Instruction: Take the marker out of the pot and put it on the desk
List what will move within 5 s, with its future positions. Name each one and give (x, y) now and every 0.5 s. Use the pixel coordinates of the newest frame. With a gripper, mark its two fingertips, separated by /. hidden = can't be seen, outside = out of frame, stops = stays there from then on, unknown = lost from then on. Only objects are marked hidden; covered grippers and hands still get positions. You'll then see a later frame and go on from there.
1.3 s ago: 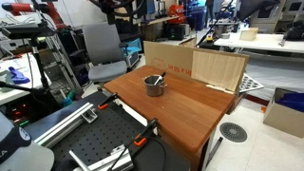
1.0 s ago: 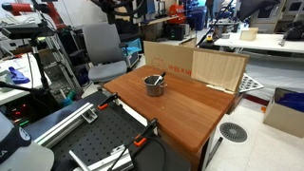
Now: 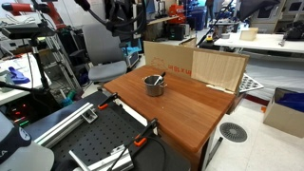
black and white marker: (158, 81) (158, 81) (158, 81) (158, 81) (158, 81) (157, 81) (157, 81) (156, 81) (156, 80) (152, 72) (140, 62)
gripper: (134, 47)/(117, 37) (139, 61)/(126, 52) (152, 69)/(141, 60) (155, 72)/(146, 64) (160, 78)/(151, 70) (162, 80)/(154, 73) (163, 79)/(158, 75) (160, 77)/(158, 75) (161, 77)/(159, 75) (160, 67)/(158, 66) (149, 53)/(147, 52)

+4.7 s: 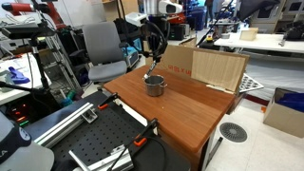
black and white marker: (151, 69) (135, 59) (124, 62) (128, 67) (132, 72) (131, 79) (130, 81) (132, 83) (134, 85) (133, 84) (132, 83)
gripper: (158, 62)/(156, 61) (142, 52)/(140, 51) (131, 57)/(129, 55) (134, 63)/(132, 61) (137, 69)/(135, 67) (137, 76)/(135, 74) (136, 79)/(135, 78) (141, 82)/(135, 79) (144, 80)/(135, 76) (144, 76)/(135, 72) (142, 62)/(132, 59)

